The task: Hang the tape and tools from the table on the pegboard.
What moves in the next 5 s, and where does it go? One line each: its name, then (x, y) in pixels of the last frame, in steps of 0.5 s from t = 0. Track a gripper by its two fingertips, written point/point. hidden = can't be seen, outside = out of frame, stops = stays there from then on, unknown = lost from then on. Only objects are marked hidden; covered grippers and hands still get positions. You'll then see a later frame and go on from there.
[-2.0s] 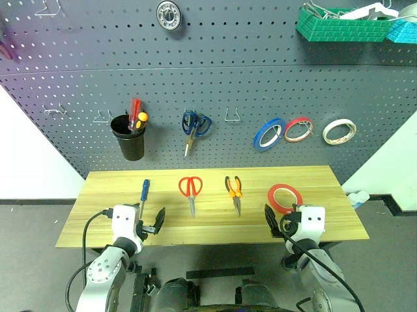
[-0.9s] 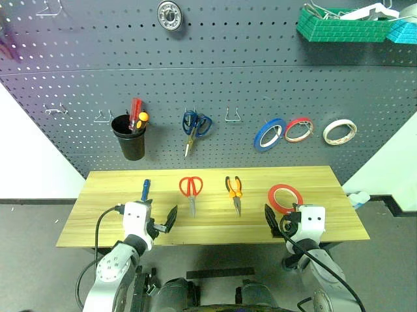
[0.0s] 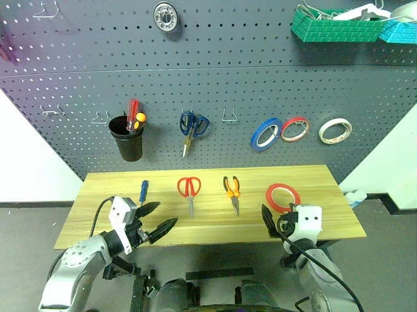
left gripper: (160, 203)/(178, 218) (151, 217)/(164, 239) (147, 221)/(158, 245) (146, 225)/(156, 250) (144, 229)/(154, 255) (144, 228)/(154, 253) (143, 227)/(154, 252) (146, 221)/(159, 245) (153, 217)/(167, 241) (156, 220)/(171, 244) (157, 213)/(173, 237)
right gripper: (263, 204)/(291, 203) (260, 204)/(288, 203) (261, 207)/(289, 205) (262, 209)/(290, 208) (263, 213)/(291, 213) (263, 218)/(292, 217) (262, 223)/(292, 221) (263, 228)/(293, 226) (263, 233)/(294, 230) (265, 237)/(296, 233) (268, 221)/(295, 217)

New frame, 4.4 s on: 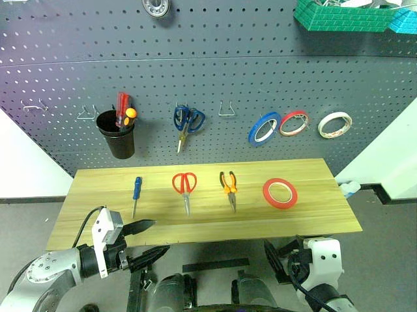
left gripper: (156, 222)/(170, 246) (157, 215)/(173, 238) (158, 208)/(175, 231) (158, 206)/(176, 229) (157, 209)/(174, 232) (158, 210)/(175, 233) (159, 210)/(176, 233) (154, 210)/(170, 235) (148, 217)/(162, 244) (147, 219)/(160, 246) (150, 213)/(164, 241)
right gripper: (265, 240)/(296, 236) (268, 224)/(295, 220) (271, 209)/(294, 204) (269, 205)/(289, 198) (265, 200)/(282, 193) (266, 199)/(283, 192) (263, 204)/(279, 194) (265, 201)/(280, 192) (263, 201)/(278, 192) (267, 201)/(274, 194) (265, 199)/(270, 194)

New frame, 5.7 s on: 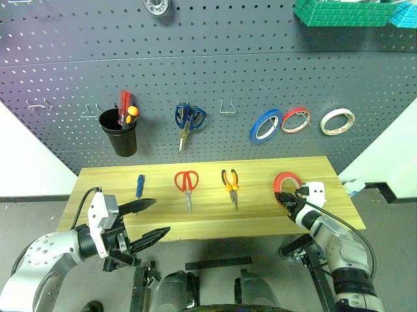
red tape roll: (289, 189) (299, 175) (310, 154) (310, 144) (308, 139) (306, 138) (301, 135) (297, 133) stops
left gripper: (156, 200)/(171, 228) (160, 194)/(171, 221) (157, 188)/(168, 213) (155, 182)/(166, 206) (153, 181)/(165, 204) (152, 181)/(164, 204) (152, 183)/(164, 206) stops
right gripper: (275, 194)/(280, 192) (285, 179)/(289, 178) (294, 159)/(299, 158) (293, 151)/(298, 149) (292, 146)/(296, 145) (290, 144)/(294, 143) (285, 142)/(290, 141) (282, 141)/(291, 139) (275, 144)/(298, 141) (264, 162)/(283, 156) (252, 181)/(267, 170)

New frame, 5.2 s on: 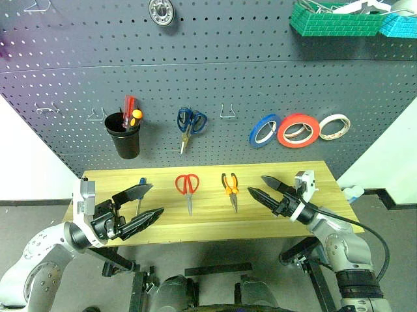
left gripper: (153, 185)/(164, 209) (153, 184)/(164, 208) (153, 183)/(164, 206) (154, 180)/(167, 201) (147, 186)/(162, 207) (144, 190)/(159, 212) (143, 192)/(158, 214) (145, 193)/(160, 216) (145, 195)/(161, 218) (143, 195)/(159, 218) (142, 196)/(157, 219)
right gripper: (248, 188)/(261, 176) (247, 192)/(260, 180) (242, 189)/(255, 178) (244, 192)/(257, 177) (226, 188)/(242, 178) (219, 187)/(237, 180) (220, 187)/(237, 182) (221, 188)/(238, 184) stops

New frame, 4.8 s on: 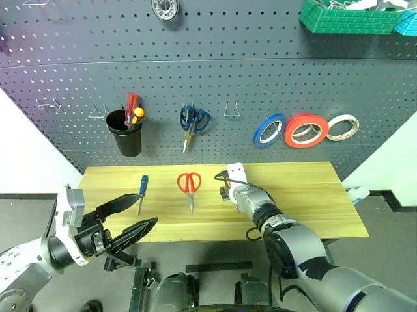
red tape roll: (307, 131) (306, 131) (309, 126) (312, 121) (318, 119) (316, 119) (313, 120) (309, 124) (304, 127) stops
orange-handled pliers: (233, 190) (233, 189) (233, 186) (233, 182) (233, 180) (234, 178) (238, 175) (241, 158) (239, 132) (236, 104) (234, 90)
left gripper: (142, 195)/(158, 218) (141, 198)/(156, 220) (140, 202)/(156, 225) (140, 207)/(156, 232) (140, 208)/(155, 233) (141, 198)/(157, 222) (140, 189)/(156, 212) (137, 192)/(152, 216) (130, 189)/(145, 212) (123, 196)/(140, 218) (118, 201)/(136, 222)
right gripper: (220, 189)/(237, 185) (222, 190)/(238, 186) (221, 186)/(238, 183) (222, 181)/(238, 179) (226, 179)/(236, 178) (227, 179)/(236, 177) (231, 176)/(241, 174) (233, 159)/(245, 157) (230, 136)/(243, 132) (226, 107)/(240, 105) (223, 92)/(239, 91)

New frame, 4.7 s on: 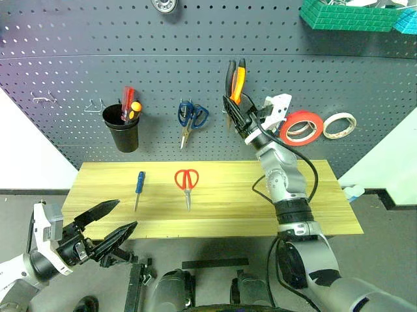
red tape roll: (301, 129) (302, 129) (303, 129) (307, 131) (309, 132) (308, 132) (309, 132) (310, 133) stops
orange-handled pliers: (234, 93) (233, 88) (233, 83) (234, 76) (237, 79) (238, 79) (240, 77) (242, 77) (245, 77) (246, 77) (247, 80)
left gripper: (120, 200)/(137, 222) (117, 201)/(136, 223) (114, 203)/(134, 224) (112, 205)/(133, 227) (113, 205)/(134, 228) (114, 205)/(135, 227) (112, 204)/(133, 226) (102, 198)/(126, 220) (93, 191)/(120, 214) (75, 180)/(109, 201) (72, 175)/(107, 197)
right gripper: (223, 96)/(238, 95) (223, 90)/(239, 88) (222, 83)/(239, 82) (223, 74)/(242, 73) (226, 78)/(245, 77) (228, 78)/(247, 77) (229, 76)/(248, 75) (232, 76)/(251, 75) (235, 75)/(254, 75) (235, 75)/(254, 75) (237, 79)/(256, 78)

